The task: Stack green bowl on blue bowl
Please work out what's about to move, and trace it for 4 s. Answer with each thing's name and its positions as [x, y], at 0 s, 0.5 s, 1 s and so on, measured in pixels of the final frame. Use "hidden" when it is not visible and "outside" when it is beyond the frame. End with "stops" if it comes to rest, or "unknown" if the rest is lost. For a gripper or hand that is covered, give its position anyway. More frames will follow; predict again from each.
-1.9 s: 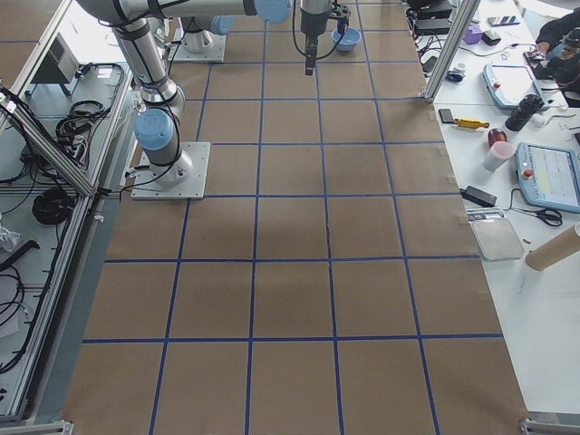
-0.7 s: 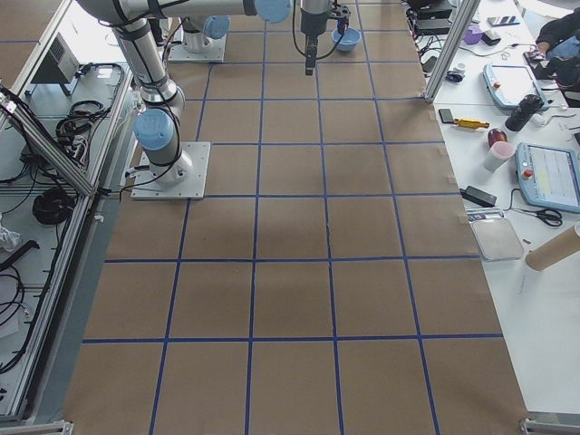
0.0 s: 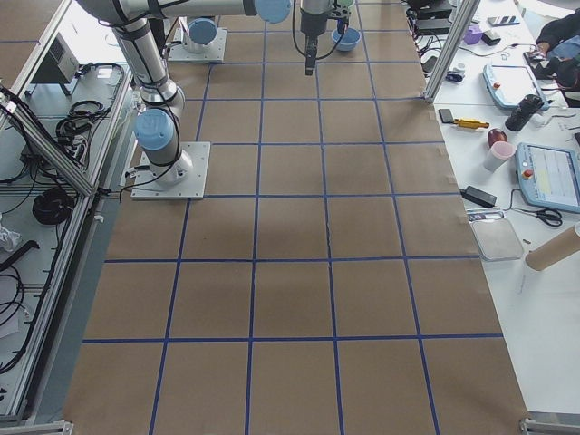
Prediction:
green bowl: [343, 0] [345, 10] [347, 20] [348, 28] [346, 33] stops

